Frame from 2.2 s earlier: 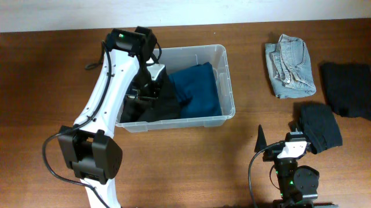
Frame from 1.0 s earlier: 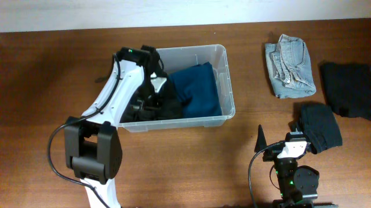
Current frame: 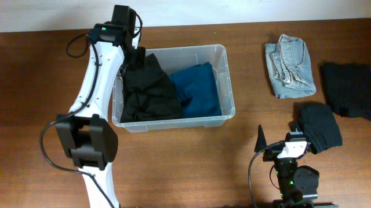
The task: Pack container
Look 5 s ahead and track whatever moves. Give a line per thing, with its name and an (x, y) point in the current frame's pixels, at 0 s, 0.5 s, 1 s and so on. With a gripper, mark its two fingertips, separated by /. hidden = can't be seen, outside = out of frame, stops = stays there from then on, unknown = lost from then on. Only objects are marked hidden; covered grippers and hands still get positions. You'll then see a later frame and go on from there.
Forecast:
left gripper: (126, 69)/(139, 68) (129, 75)/(139, 74) (129, 75)/(139, 74) (121, 65)/(133, 62) (105, 71)/(121, 64) (80, 77)/(94, 65) (70, 80)/(81, 65) stops
right gripper: (260, 125)/(296, 125) (260, 125)/(296, 125) (260, 125)/(296, 125) (260, 125)/(296, 125) (260, 125)/(296, 125) (260, 125)/(296, 125) (257, 125)/(292, 124) (248, 129)/(276, 122) (256, 128)/(280, 112) (291, 99)/(300, 82) (320, 86)/(322, 68)

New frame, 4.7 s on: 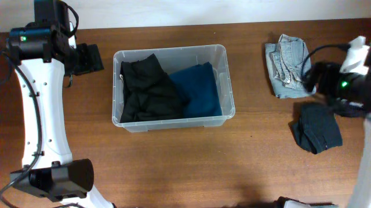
light blue folded jeans: (290, 68) (290, 68) (290, 68) (290, 68) (290, 68) (290, 68) (290, 68) (290, 68) (289, 67) (283, 64) (279, 63)
left gripper: (70, 80)/(81, 65) (61, 81)/(72, 65) (41, 86)/(49, 69) (28, 91)/(36, 72) stops
right gripper: (305, 88)/(308, 70) (321, 84)/(323, 67) (322, 78)/(324, 66) (320, 71)/(321, 64) (316, 67)/(315, 61) (308, 76)/(304, 69) (305, 81)/(301, 72) (303, 80)/(298, 71) (303, 80)/(298, 70) (295, 76)/(291, 69) (290, 74)/(288, 70)

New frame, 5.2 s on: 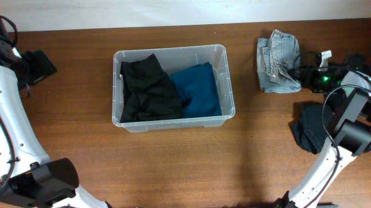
light blue folded jeans: (278, 63) (279, 63) (279, 63) (281, 62) (291, 51) (273, 49) (235, 55) (200, 58) (185, 61) (182, 68) (181, 69)
right gripper: (289, 74)/(288, 71) (291, 74)/(291, 72) (293, 74)/(292, 72) (296, 68)/(296, 66) (308, 51)/(307, 49) (288, 45)/(287, 43) (243, 50)/(243, 47) (204, 51)/(203, 49) (188, 55)/(187, 53) (184, 60)/(183, 58) (183, 61)/(182, 59)

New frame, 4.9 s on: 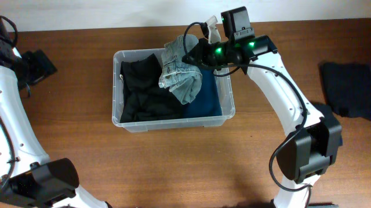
black folded garment: (149, 92) (149, 92) (149, 92) (149, 92) (149, 92) (147, 93) (144, 93) (142, 93) stops
light blue folded jeans: (181, 69) (181, 70) (188, 78) (195, 80) (202, 83) (201, 86) (197, 89) (193, 92) stops
clear plastic bin: (173, 88) (173, 88) (173, 88) (173, 88) (173, 88) (171, 89) (168, 90) (165, 91) stops
right gripper: (183, 61)/(183, 58) (182, 62)/(181, 60) (191, 70)/(190, 68) (203, 68)/(202, 62) (214, 66)/(213, 57) (210, 74)/(211, 66) (201, 85)/(205, 79) (193, 95)/(199, 92) (192, 99)/(200, 96) (189, 106)/(196, 104) (192, 91)/(197, 88)

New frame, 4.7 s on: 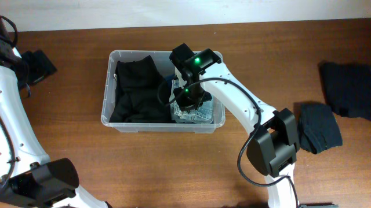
right gripper: (187, 110)/(194, 107) (195, 78)/(199, 74) (196, 77)/(200, 74) (198, 77)/(203, 74) (224, 59)/(225, 51) (280, 62)/(282, 55) outside outside outside (362, 148)/(358, 135) (357, 141)/(351, 126)

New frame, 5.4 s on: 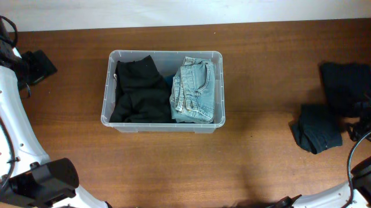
black garment with red trim: (348, 90) (348, 90) (348, 90) (348, 89) (348, 88) (347, 84) (346, 69) (294, 23) (212, 32) (166, 43) (140, 60)
right gripper: (352, 138)/(347, 124) (355, 128)/(352, 104) (352, 118)/(355, 95) (350, 112)/(356, 89) (348, 107)/(355, 88) (349, 98)/(356, 83) (363, 72)/(367, 61) (321, 25)/(323, 20) (235, 27)/(235, 23) (175, 43)/(175, 39) (144, 58)/(144, 55)

